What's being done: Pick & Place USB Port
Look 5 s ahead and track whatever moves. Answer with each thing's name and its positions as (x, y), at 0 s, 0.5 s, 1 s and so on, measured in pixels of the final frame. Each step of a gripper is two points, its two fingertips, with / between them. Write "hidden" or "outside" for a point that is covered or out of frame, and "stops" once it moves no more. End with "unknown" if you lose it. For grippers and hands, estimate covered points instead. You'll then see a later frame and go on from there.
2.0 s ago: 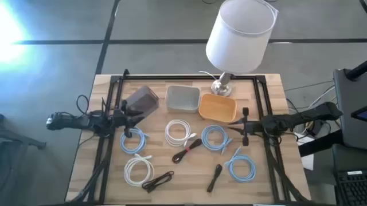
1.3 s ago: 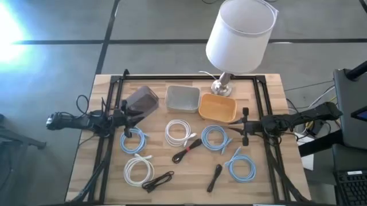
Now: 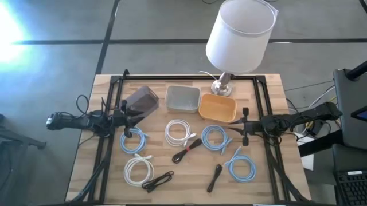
robot's right gripper: (228, 127)/(228, 125) (228, 127)/(228, 125) (228, 127)/(228, 125) (228, 127)/(228, 125) (228, 127)/(228, 125) (228, 127)/(228, 124) (228, 127)/(228, 124) (228, 129)/(228, 126) (229, 118)/(229, 116) (232, 115)/(233, 112) (233, 116)/(234, 109)

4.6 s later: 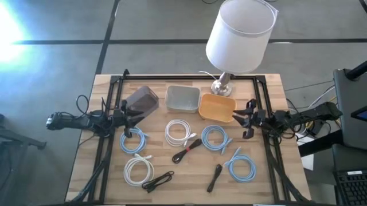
white coiled cable: (178, 133) (178, 133) (178, 133) (178, 133) (178, 133) (178, 133) (177, 132) (176, 131) (175, 131) (168, 126) (143, 101)
robot's left gripper: (144, 113)/(144, 117) (144, 113)/(144, 117) (142, 110)/(144, 113) (141, 108)/(142, 111) (139, 103)/(140, 107) (162, 113)/(162, 118) (173, 130)/(173, 134) (173, 136)/(173, 140) (173, 138)/(173, 139) (169, 136)/(169, 136) (144, 109)/(144, 109)
robot's right gripper: (232, 115)/(233, 111) (234, 115)/(234, 109) (236, 112)/(237, 105) (230, 115)/(230, 109) (222, 111)/(224, 104) (213, 111)/(214, 106) (213, 114)/(214, 110) stops

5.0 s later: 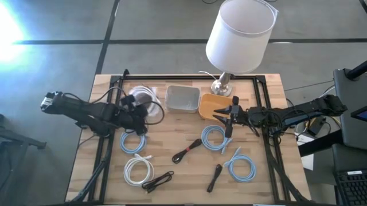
white coiled cable: (139, 171) (139, 171) (139, 171) (139, 171) (139, 171) (139, 171) (138, 171) (138, 171) (138, 171) (147, 163) (154, 134)
robot's left gripper: (145, 110)/(146, 111) (141, 106)/(141, 106) (142, 109)/(143, 109) (144, 106)/(148, 110) (158, 134)/(158, 139) (150, 156)/(150, 161) (145, 158)/(145, 162) (145, 159)/(145, 164) (144, 158)/(144, 164) (150, 155)/(150, 156) (153, 123)/(153, 124)

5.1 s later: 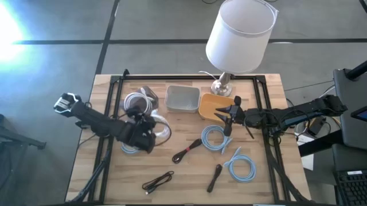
white coiled cable: (155, 125) (149, 108) (144, 95) (142, 98) (140, 100) (139, 102) (137, 103) stops
robot's left gripper: (151, 113)/(152, 115) (139, 96)/(140, 97) (131, 92)/(132, 93) (130, 97)/(132, 98) (129, 96)/(133, 99) (136, 93)/(141, 97) (143, 93)/(148, 97) stops
robot's right gripper: (215, 113)/(216, 110) (213, 118)/(215, 113) (210, 121)/(211, 116) (207, 123)/(208, 118) (206, 125)/(208, 120) (206, 131)/(207, 125) (207, 143)/(208, 138) (206, 146)/(208, 141) (208, 147)/(208, 146) (208, 149)/(208, 149) (207, 143)/(207, 143)

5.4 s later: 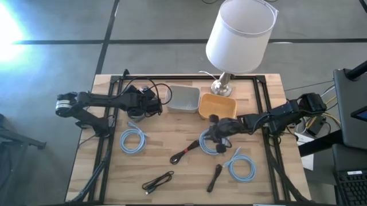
blue coiled cable: (213, 142) (213, 142) (213, 142) (212, 143) (212, 143) (211, 144) (209, 148) (202, 133) (187, 108) (181, 95) (181, 96)
robot's right gripper: (204, 139)/(203, 137) (205, 144)/(204, 140) (208, 151)/(208, 146) (208, 153)/(209, 148) (208, 157)/(208, 152) (208, 157)/(208, 155) (209, 161)/(209, 161) (202, 145)/(202, 145) (181, 119)/(181, 119) (181, 106)/(181, 105) (180, 106)/(181, 103)

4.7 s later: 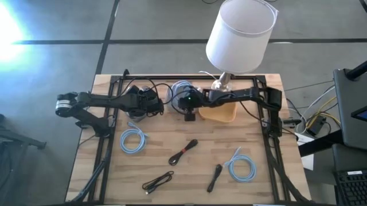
blue coiled cable: (133, 140) (133, 140) (133, 140) (133, 140) (133, 140) (133, 141) (134, 141) (138, 140) (150, 131) (167, 111) (173, 96)
robot's left gripper: (146, 93)/(151, 97) (146, 93)/(151, 97) (149, 99)/(153, 103) (152, 121)/(155, 126) (152, 137)/(155, 143) (142, 142)/(147, 146) (144, 145)/(149, 148) (143, 145)/(146, 147) (160, 142)/(161, 142) (174, 120)/(174, 121) (185, 99)/(186, 100)
robot's right gripper: (181, 106)/(181, 105) (182, 105)/(183, 101) (192, 105)/(193, 100) (202, 118)/(203, 113) (205, 125)/(206, 119) stops

